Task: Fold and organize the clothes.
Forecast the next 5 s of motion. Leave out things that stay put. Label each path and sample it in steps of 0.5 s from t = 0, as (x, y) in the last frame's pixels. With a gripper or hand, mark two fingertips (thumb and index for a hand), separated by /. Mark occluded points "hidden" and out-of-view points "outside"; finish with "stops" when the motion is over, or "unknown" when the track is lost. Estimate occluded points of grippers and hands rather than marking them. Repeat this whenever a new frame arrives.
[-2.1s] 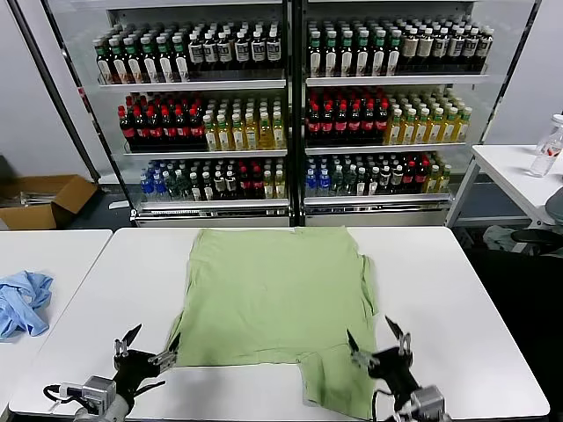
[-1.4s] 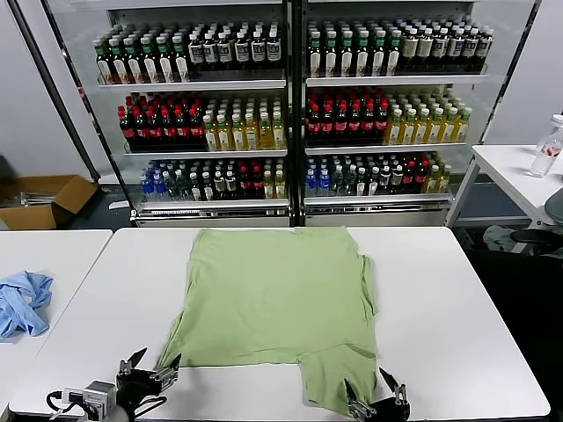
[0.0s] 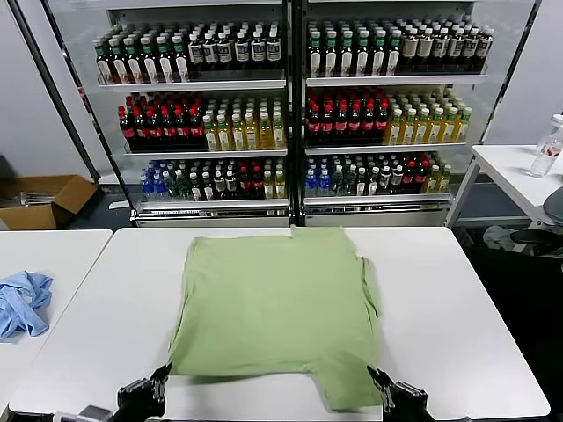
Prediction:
light green polo shirt: (277, 309) (275, 309) (275, 293) (275, 288) (275, 288) (275, 288) (275, 292) (275, 303) (274, 314) (274, 320) (274, 321)
robot's left gripper: (168, 370)/(170, 370) (160, 339)/(162, 339) (174, 309)/(176, 309) (184, 295)/(185, 295) (165, 297)/(183, 300) (158, 319)/(192, 325) (167, 324)/(184, 326) (180, 326)/(182, 326) (171, 351)/(173, 351) (157, 348)/(171, 352) (149, 299)/(183, 308)
robot's right gripper: (368, 379)/(365, 380) (370, 334)/(368, 335) (365, 301)/(363, 301) (363, 293)/(359, 294) (379, 295)/(356, 301) (382, 313)/(349, 320) (369, 322)/(355, 324) (364, 329)/(361, 330) (369, 351)/(366, 352) (390, 340)/(372, 345) (389, 276)/(355, 282)

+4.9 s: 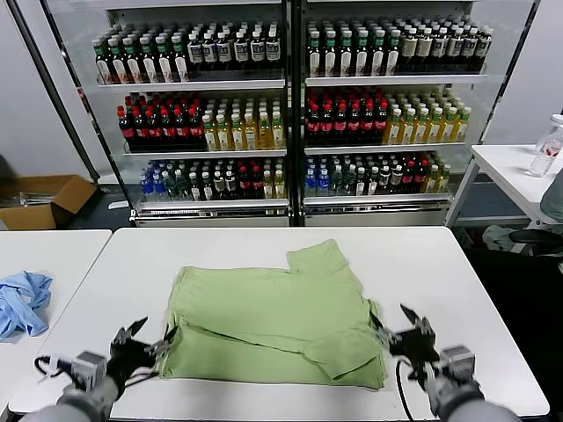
light green polo shirt: (274, 321) (274, 321) (274, 321) (274, 321) (269, 319) (267, 319) (265, 325) (262, 335) stops
human hand: outside outside outside outside outside outside outside outside (552, 317)/(546, 328) (525, 306)/(520, 314) (523, 309)/(516, 316)
robot's left gripper: (149, 309)/(180, 317) (159, 274)/(190, 281) (163, 261)/(191, 267) (171, 264)/(193, 269) (182, 269)/(187, 270) (178, 264)/(180, 264) (172, 283)/(173, 284) (169, 296)/(170, 296) (172, 303)/(176, 304) (154, 303)/(178, 307) (146, 321)/(175, 319)
robot's right gripper: (395, 288)/(361, 295) (365, 243)/(335, 247) (348, 237)/(320, 240) (341, 243)/(320, 245) (330, 246)/(325, 246) (335, 235)/(333, 235) (349, 262)/(347, 262) (353, 294)/(351, 294) (356, 314)/(352, 315) (374, 307)/(347, 313) (378, 309)/(341, 317)

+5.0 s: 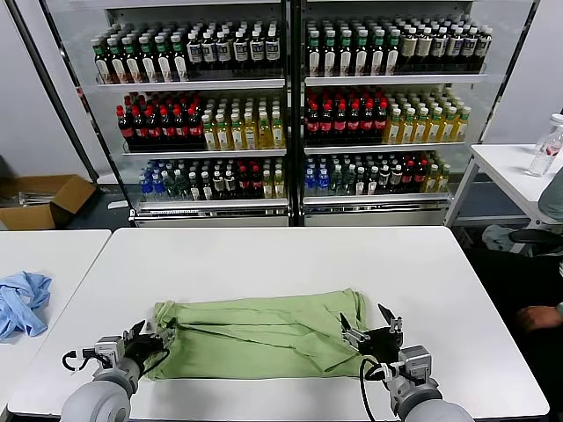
light green polo shirt: (260, 338) (257, 338) (207, 333) (222, 331) (237, 330) (239, 331) (241, 331) (242, 331) (243, 331) (230, 330) (158, 316)
human hand: (523, 309)/(516, 316) (525, 280)/(519, 289) (521, 297)/(520, 306) (524, 305)/(521, 311) (526, 306)/(522, 311) (525, 305)/(523, 312) (524, 304)/(524, 312) (524, 304)/(524, 312) (523, 304)/(523, 312) (523, 304)/(523, 312) (530, 305)/(527, 313)
robot's left gripper: (146, 321)/(175, 319) (158, 319)/(166, 318) (94, 299)/(97, 299) (192, 300)/(193, 300) (251, 293)/(252, 292) (277, 290)/(282, 290) (202, 294)/(228, 293) (176, 316)/(211, 315) (188, 324)/(210, 322) (198, 323)/(201, 323) (107, 287)/(110, 287)

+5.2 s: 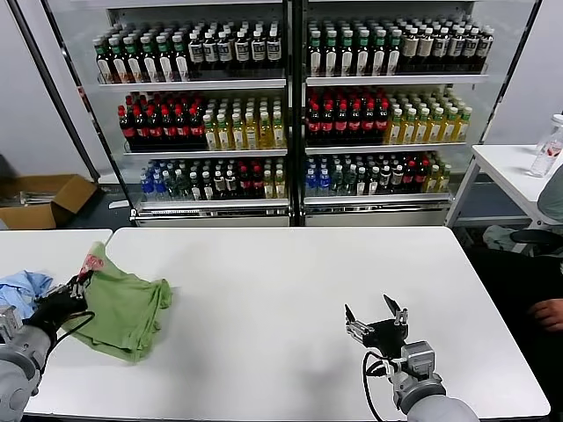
light green polo shirt: (114, 308) (186, 309) (239, 308) (273, 319) (273, 319) (273, 319) (273, 319) (272, 319) (281, 316) (299, 310) (307, 311)
human hand: (534, 305)/(529, 313) outside outside outside outside outside (520, 314)/(513, 322) (523, 312)/(515, 319) stops
robot's left gripper: (91, 270)/(94, 270) (219, 295)/(222, 295) (275, 284)/(280, 285) (251, 271)/(277, 274) (206, 261)/(243, 267) (177, 264)/(215, 270) (171, 266)/(209, 274) (170, 269)/(208, 276) (172, 268)/(209, 276) (179, 263)/(216, 273) (180, 259)/(217, 269)
robot's right gripper: (384, 299)/(346, 308) (390, 301)/(352, 310) (391, 297)/(353, 306) (385, 295)/(348, 303) (382, 296)/(346, 304) (361, 304)/(326, 310) (343, 318)/(310, 322) (326, 319)/(302, 321) (316, 313)/(311, 314) (350, 298)/(346, 299) (380, 276)/(357, 279)

